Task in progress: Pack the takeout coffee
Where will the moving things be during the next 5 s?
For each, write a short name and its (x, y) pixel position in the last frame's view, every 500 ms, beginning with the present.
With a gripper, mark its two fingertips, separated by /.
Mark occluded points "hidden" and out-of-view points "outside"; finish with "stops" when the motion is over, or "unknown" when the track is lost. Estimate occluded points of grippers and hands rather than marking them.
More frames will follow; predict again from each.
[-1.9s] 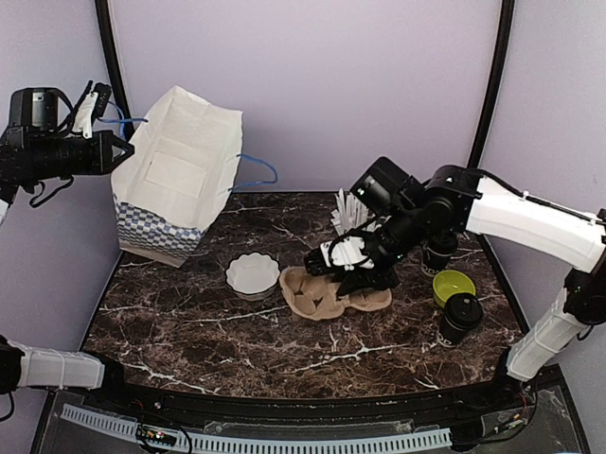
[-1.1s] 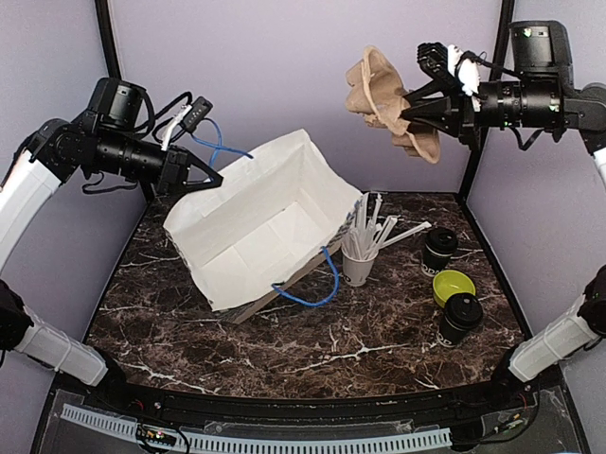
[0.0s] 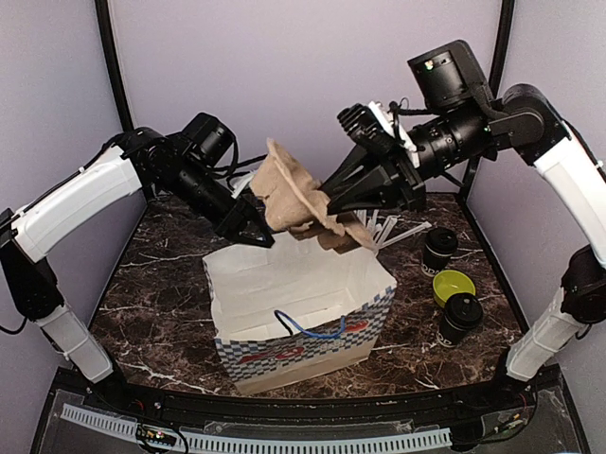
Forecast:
checkered paper bag with blue handles: (299, 310) (315, 305) stops
brown pulp cup carrier: (308, 201) (289, 250) (289, 262) (295, 280) (302, 299) hidden hidden hidden hidden hidden hidden
robot's left gripper: (271, 244)/(272, 245) (290, 237)/(291, 238) (295, 227)/(304, 240) (210, 152)/(229, 180) (206, 174)/(229, 202) (205, 180)/(228, 207) (206, 180)/(229, 208) (215, 167)/(243, 191) (209, 155)/(241, 175) (202, 163)/(234, 183) (205, 169)/(235, 189)
robot's right gripper: (326, 208)/(321, 197) (302, 252)/(298, 243) (300, 260)/(296, 251) (301, 282)/(298, 275) (309, 307)/(306, 301) (320, 323)/(316, 315) (323, 325)/(315, 308) (356, 249)/(349, 221) (461, 196)/(471, 174) (453, 225)/(462, 211) (439, 241)/(446, 223)

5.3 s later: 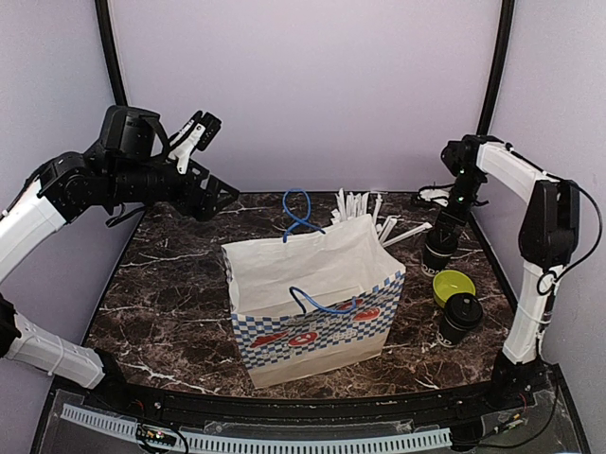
checkered paper bag with blue handles: (312, 305) (312, 305) (312, 305) (312, 305) (312, 305) (312, 305) (312, 305) (311, 305) (314, 292) (321, 300) (328, 324)
black lidded coffee cup: (438, 252) (438, 251) (440, 248) (442, 244) (443, 240) (428, 159) (377, 194) (329, 266) (330, 285) hidden hidden
robot's left gripper: (207, 174)/(237, 194) (208, 174)/(238, 195) (210, 175)/(240, 196) (212, 178)/(241, 199) (224, 187)/(250, 209) (256, 213)/(271, 233) (265, 225)/(277, 239) (276, 241)/(276, 241) (275, 236)/(275, 237) (279, 216)/(289, 234) (257, 172)/(262, 200)
robot's right gripper: (440, 245)/(447, 227) (440, 245)/(447, 230) (440, 247)/(447, 230) (439, 249)/(446, 232) (444, 236)/(452, 219) (458, 148)/(471, 126) (403, 208)/(392, 164) (350, 280)/(333, 238) (339, 289)/(324, 247) (354, 317)/(336, 275) (372, 353)/(348, 316)

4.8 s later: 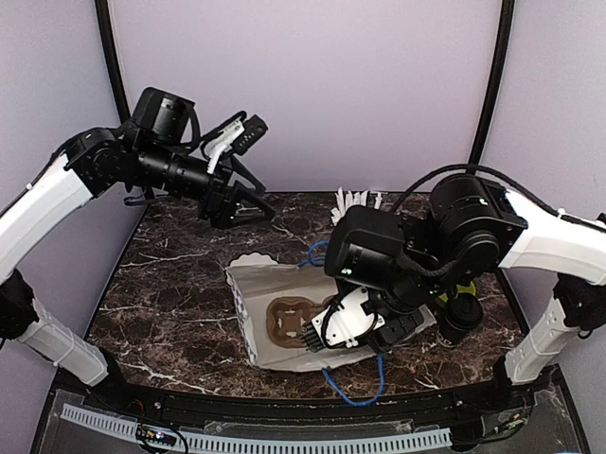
checkered paper bag with blue handles: (325, 310) (331, 336) (331, 337) (331, 333) (336, 347) (334, 338) (330, 321) (325, 305) (318, 300) (315, 322) (315, 322)
brown pulp cup carrier: (315, 320) (316, 330) (317, 331) (317, 330) (317, 333) (317, 331) (316, 328) (315, 326) (315, 328) hidden hidden
robot's left gripper: (265, 192)/(273, 216) (263, 191)/(273, 219) (245, 183)/(260, 210) (244, 183)/(259, 210) (244, 187)/(259, 213) (243, 187)/(257, 214) (243, 188)/(257, 215) (244, 189)/(257, 216) stops
robot's right gripper: (366, 337)/(345, 297) (375, 348)/(352, 313) (376, 342)/(354, 310) (374, 341)/(354, 310) (375, 344)/(355, 312) (372, 341)/(353, 310) (372, 336)/(354, 305) (361, 327)/(345, 295) (357, 332)/(341, 302) (359, 346)/(344, 319) (359, 349)/(344, 321)

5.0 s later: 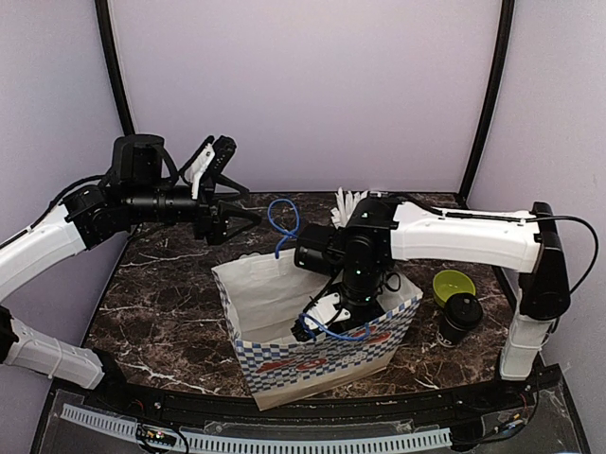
black lidded coffee cup: (459, 320) (459, 320) (459, 320) (459, 320) (459, 320) (459, 320) (459, 320) (457, 315) (449, 235) (434, 153) (394, 162)
robot's left gripper: (247, 193)/(260, 219) (244, 192)/(258, 221) (261, 196)/(267, 223) (280, 239)/(283, 263) (286, 241)/(289, 261) (288, 234)/(291, 257) (288, 232)/(291, 256) (288, 233)/(291, 256) (284, 235)/(288, 254) (285, 249)/(287, 266) (287, 246)/(287, 246)
robot's right gripper: (359, 349)/(344, 321) (350, 343)/(331, 305) (347, 314)/(327, 270) (425, 258)/(419, 207) (465, 313)/(468, 274) (463, 318)/(468, 285) (463, 322)/(468, 294) (464, 322)/(467, 298) (463, 239)/(470, 212) (464, 150)/(474, 125) (421, 167)/(423, 135)

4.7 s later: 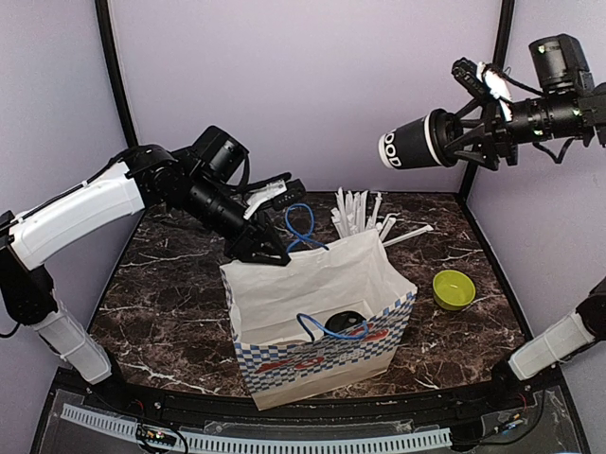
checkered paper bag with blue handles: (315, 320) (313, 306) (311, 302) (311, 301) (314, 307) (319, 341) (325, 372) (328, 378) (331, 377) stops
brown pulp cup carrier: hidden hidden hidden hidden (311, 340) (313, 350) (316, 359) (317, 361) (318, 361) (318, 363) hidden
black lidded coffee cup: (345, 334) (340, 326) hidden hidden hidden hidden hidden (350, 359) (352, 359) (352, 361) hidden
black lidded coffee cup: (418, 143) (372, 178) (335, 237) (310, 280) hidden hidden hidden (308, 383) (311, 381) (304, 382) (305, 391)
robot's left gripper: (286, 255)/(288, 262) (288, 241)/(289, 242) (291, 235)/(291, 236) (268, 213)/(276, 237) (192, 170)/(219, 199) (179, 182)/(210, 198) (178, 179)/(209, 194) (182, 183)/(212, 196) (184, 184)/(213, 197) (186, 186)/(215, 199) (184, 182)/(211, 195)
robot's right gripper: (446, 149)/(452, 123) (407, 184)/(405, 148) (365, 248)/(356, 205) (323, 292)/(311, 249) (316, 325)/(302, 285) (336, 389)/(311, 353) (338, 409)/(310, 379) (331, 404)/(303, 375) (328, 396)/(302, 370) (321, 398)/(294, 372) (323, 405)/(294, 383)

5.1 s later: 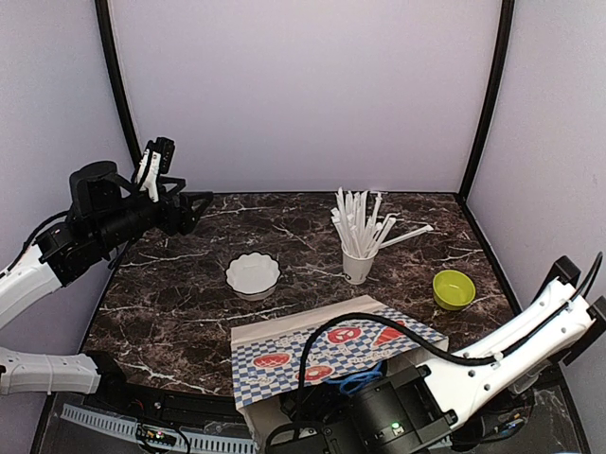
checkered paper bag with blue handles: (336, 378) (335, 377) (332, 373) (329, 356) (321, 330) (309, 314) (307, 311) (307, 310) (309, 310) (307, 316) (306, 315)
black lidded coffee cup: (305, 393) (305, 391) (303, 383) hidden hidden hidden hidden hidden hidden (283, 338) (283, 338)
robot's left gripper: (184, 182)/(211, 195) (187, 184)/(214, 197) (187, 184)/(214, 197) (187, 186)/(214, 199) (187, 185)/(214, 199) (191, 189)/(218, 203) (194, 192)/(221, 207) (195, 192)/(221, 207) (195, 192)/(221, 207) (197, 193)/(223, 209) (210, 186)/(228, 209)
robot's right gripper: (323, 406)/(294, 384) (323, 403)/(294, 382) (321, 391)/(294, 369) (315, 378)/(289, 355) (306, 365)/(283, 338) (298, 349)/(282, 320) (297, 337)/(285, 309) (297, 339)/(286, 311) (299, 343)/(284, 307) (302, 350)/(284, 305) (308, 335)/(290, 286)

